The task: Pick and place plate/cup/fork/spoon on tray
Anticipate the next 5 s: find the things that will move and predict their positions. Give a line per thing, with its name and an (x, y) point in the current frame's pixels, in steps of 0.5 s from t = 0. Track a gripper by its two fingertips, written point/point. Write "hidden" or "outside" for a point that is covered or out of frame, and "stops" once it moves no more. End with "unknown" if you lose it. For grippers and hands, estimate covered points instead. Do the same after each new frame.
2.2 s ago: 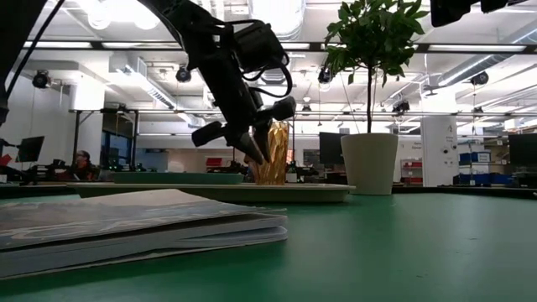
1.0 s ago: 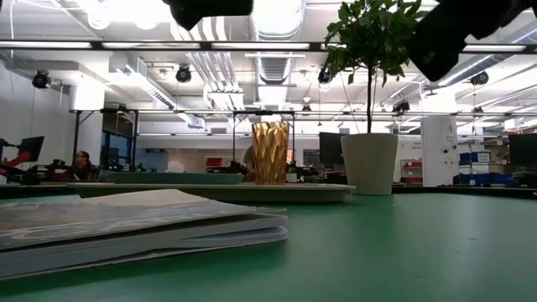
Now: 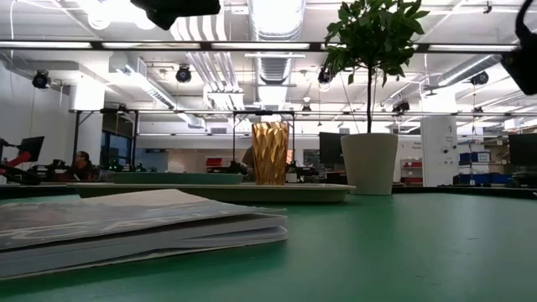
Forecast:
metal spoon: hidden hidden hidden hidden hidden (295, 131) (293, 160) (300, 174) (304, 183) hidden hidden
robot's left gripper: (216, 4)/(215, 0) (215, 3)/(214, 0) outside outside outside (186, 3)/(184, 1) outside stops
robot's right gripper: outside outside outside (445, 74)/(445, 74) (289, 75)/(289, 76) (283, 127)/(283, 127) (287, 165)/(288, 165) (292, 173)/(292, 173) (294, 185)/(294, 185) stops

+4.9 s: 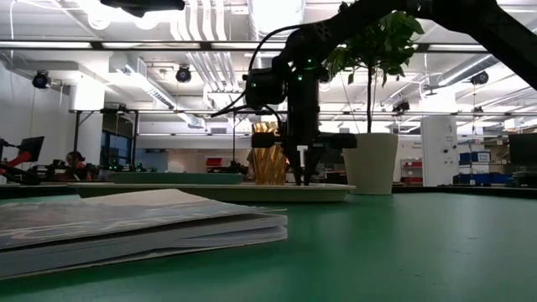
robot's left gripper: (181, 1)/outside (181, 1)/outside (167, 4)/(165, 1) (140, 4)/(135, 1) (111, 6)/(106, 4) (95, 18)/(90, 16) (99, 42)/(94, 40) (100, 56)/(95, 55) (106, 59)/(102, 58) (108, 62)/(104, 61) (109, 65)/(104, 64)
robot's right gripper: (293, 184)/(296, 185) (283, 152)/(288, 153) (261, 82)/(261, 82) (311, 57)/(311, 57) (365, 54)/(365, 54) (392, 55)/(392, 55) (401, 69)/(401, 69) (413, 54)/(413, 54) (432, 52)/(432, 52) (431, 59)/(431, 59) (430, 58)/(430, 58)

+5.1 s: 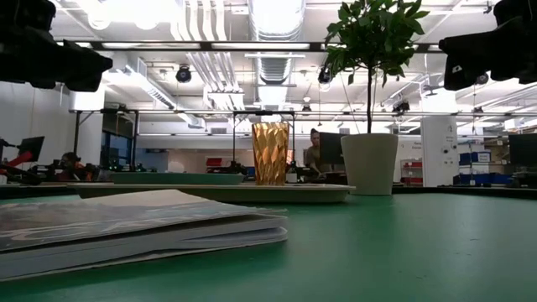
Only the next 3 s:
robot's left gripper: (109, 65)/(104, 64) (109, 71)/(105, 70) (110, 80)/(105, 80) (110, 90)/(105, 89) (110, 99)/(105, 99) (109, 107)/(104, 108) (109, 111)/(104, 112)

